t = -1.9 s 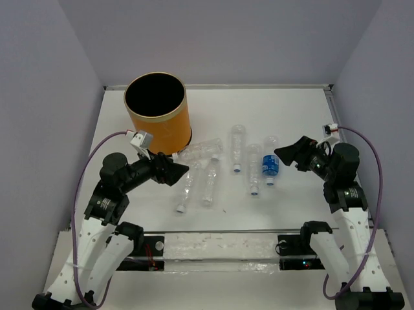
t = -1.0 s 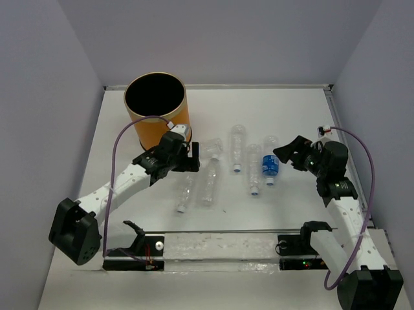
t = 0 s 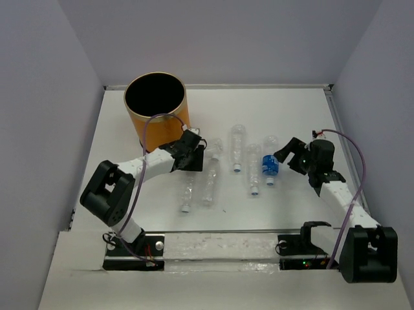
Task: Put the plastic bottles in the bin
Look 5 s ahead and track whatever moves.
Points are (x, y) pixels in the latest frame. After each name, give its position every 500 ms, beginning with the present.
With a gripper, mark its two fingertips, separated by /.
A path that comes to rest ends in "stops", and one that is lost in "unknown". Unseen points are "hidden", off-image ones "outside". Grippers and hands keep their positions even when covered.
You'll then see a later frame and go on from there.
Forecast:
clear plastic bottle with white cap: (190, 186) (187, 158) (183, 126) (156, 84) (143, 67) (149, 99) (168, 103) hidden (151, 103) (146, 109) (144, 110)
plastic bottle with blue label: (270, 160) (270, 160) (270, 160) (273, 158) (280, 153) (262, 138) (203, 98) (166, 66) (166, 101) (161, 111) (160, 112)
clear plastic bottle with blue-topped cap: (254, 169) (254, 169) (254, 169) (251, 169) (244, 167) stops
robot's left gripper: (186, 167)/(200, 168) (184, 156)/(198, 157) (174, 105)/(190, 105) (125, 48)/(139, 39) (118, 49)/(130, 39) (118, 71)/(137, 60) (145, 134)/(162, 131) (168, 170)/(183, 166) (186, 180)/(201, 178) (193, 177)/(211, 175) (200, 171)/(218, 170)
robot's right gripper: (274, 153)/(288, 161) (269, 142)/(284, 151) (260, 136)/(275, 144) (262, 140)/(275, 146) (278, 126)/(290, 132) (254, 104)/(266, 106) (187, 55)/(201, 53) (156, 41)/(170, 38) (148, 76)/(167, 69) (223, 125)/(223, 125) (250, 153)/(268, 156)

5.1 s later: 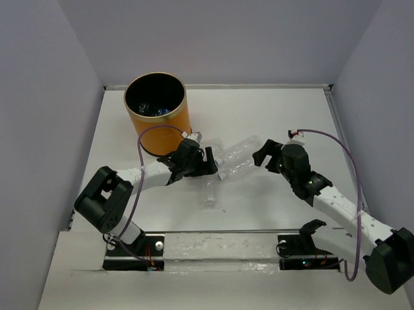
clear plastic bottle with white cap: (208, 181) (204, 181) (198, 175) (188, 120) (156, 85) (145, 78) (157, 92) (156, 92) (153, 93) (155, 101) (156, 101)
clear plastic bottle with blue-topped cap: (243, 165) (243, 166) (242, 169) (246, 171) (252, 178) (252, 171) (239, 141) (187, 81) (165, 94) (159, 110) (162, 110)
robot's left gripper: (200, 171)/(217, 169) (199, 172)/(212, 171) (191, 167)/(204, 166) (176, 109)/(190, 106) (136, 71)/(151, 62) (121, 74)/(140, 65) (117, 72)/(140, 60) (125, 143)/(147, 136) (122, 149)/(143, 142) (122, 149)/(144, 142) (166, 131)/(179, 132)
robot's right gripper: (253, 154)/(271, 159) (253, 154)/(269, 162) (248, 155)/(263, 164) (248, 156)/(261, 164) (254, 165)/(265, 172) (260, 164)/(271, 169) (247, 128)/(258, 130) (187, 59)/(203, 54) (154, 83)/(167, 74) (138, 99)/(157, 87) (242, 98)/(242, 98)

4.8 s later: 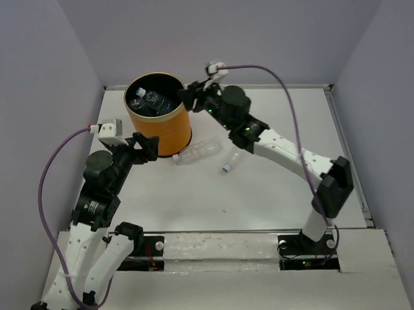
clear plastic bottle with white cap: (198, 149) (198, 149) (198, 150) (198, 155) (197, 144) (170, 104) (155, 82) (156, 83) (163, 97) (166, 104) (168, 103)
clear plastic bottle with blue-topped cap: (239, 151) (239, 151) (239, 151) (239, 151) (238, 149) (238, 147) (237, 144) (227, 131) (198, 97) (166, 81) (146, 90)
robot's left gripper: (138, 137)/(159, 136) (201, 133)/(219, 141) (209, 132)/(224, 145) (206, 142)/(217, 152) (209, 127)/(222, 137) (179, 73)/(199, 76) (125, 38)/(142, 30) (145, 76)/(159, 69) (127, 73)/(147, 65) (121, 125)/(143, 121) (110, 138)/(132, 131)
robot's right gripper: (179, 90)/(188, 86) (260, 137)/(271, 141) (260, 137)/(273, 145) (255, 137)/(269, 145) (240, 136)/(255, 145) (233, 134)/(249, 140) (234, 137)/(244, 140) (226, 122)/(236, 124) (191, 76)/(202, 72) (153, 57)/(165, 51) (131, 99)/(142, 90)

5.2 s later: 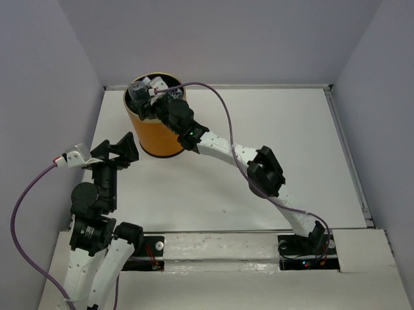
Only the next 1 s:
clear plastic bottle with blue-topped cap: (142, 98) (142, 106) (142, 107)
robot's left gripper: (108, 138)/(130, 131) (106, 141)/(128, 132) (119, 140)/(141, 136)
robot's right gripper: (133, 100)/(146, 90) (134, 91)/(155, 79) (233, 134)/(236, 133)

